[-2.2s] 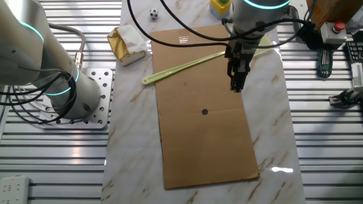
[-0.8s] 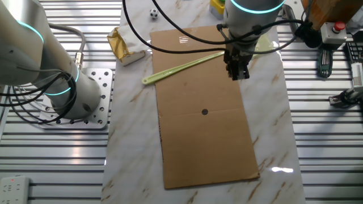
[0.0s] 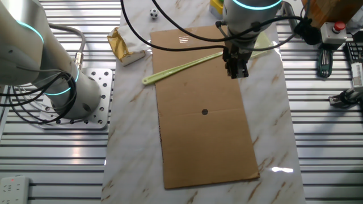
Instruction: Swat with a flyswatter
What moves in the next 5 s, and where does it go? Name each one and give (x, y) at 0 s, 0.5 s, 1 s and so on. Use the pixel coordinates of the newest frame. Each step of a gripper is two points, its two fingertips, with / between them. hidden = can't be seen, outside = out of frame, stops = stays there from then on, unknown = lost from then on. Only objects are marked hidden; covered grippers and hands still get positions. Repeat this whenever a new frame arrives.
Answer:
gripper: (231, 73)/(231, 73) (231, 73)/(231, 73) (231, 73)/(231, 73) (230, 73)/(230, 73) (216, 55)/(216, 55) (208, 49)/(208, 49) (207, 62)/(207, 62) (206, 68)/(206, 68) stops

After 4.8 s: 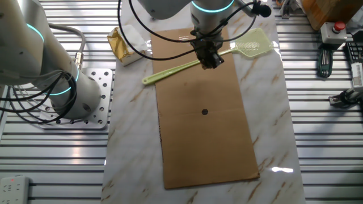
gripper: (205, 68)/(205, 68) (205, 68)/(205, 68) (198, 69)/(198, 69) (181, 69)/(181, 69) (184, 67)/(184, 67) (188, 60)/(188, 60) (200, 57)/(200, 57) (202, 53)/(202, 53) stops

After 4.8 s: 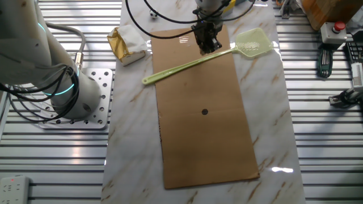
gripper: (204, 54)/(204, 54) (204, 54)/(204, 54) (204, 55)/(204, 55) (202, 54)/(206, 58) (200, 53)/(207, 60) (200, 55)/(206, 62) stops

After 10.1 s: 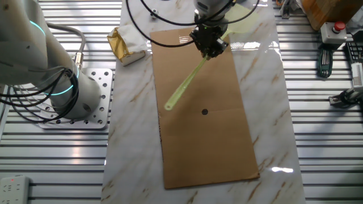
light green flyswatter: (210, 52) (212, 52) (212, 51) (211, 51) (211, 52) (212, 52) (212, 53) (212, 63) (212, 82) (205, 105) (198, 119)
gripper: (205, 57)/(207, 58) (208, 56)/(210, 57) (208, 56)/(210, 57) (208, 56)/(210, 57) (207, 56)/(210, 57) (208, 56)/(210, 57) (208, 56)/(210, 57) (209, 68)/(211, 69) (209, 88)/(211, 88) (204, 111)/(207, 112) (196, 126)/(199, 127)

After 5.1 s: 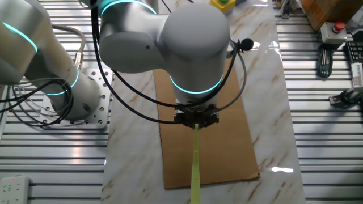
light green flyswatter: (197, 122) (197, 122) (197, 122) (197, 123) (198, 124) (198, 131) (198, 149) (198, 162) (199, 167) stops
gripper: (196, 127)/(199, 127) (196, 127)/(199, 127) (196, 127)/(199, 127) (196, 127)/(199, 127) (196, 127)/(199, 127) (196, 133)/(199, 133) (197, 149)/(200, 150) (196, 166)/(199, 167) (197, 169)/(200, 170) stops

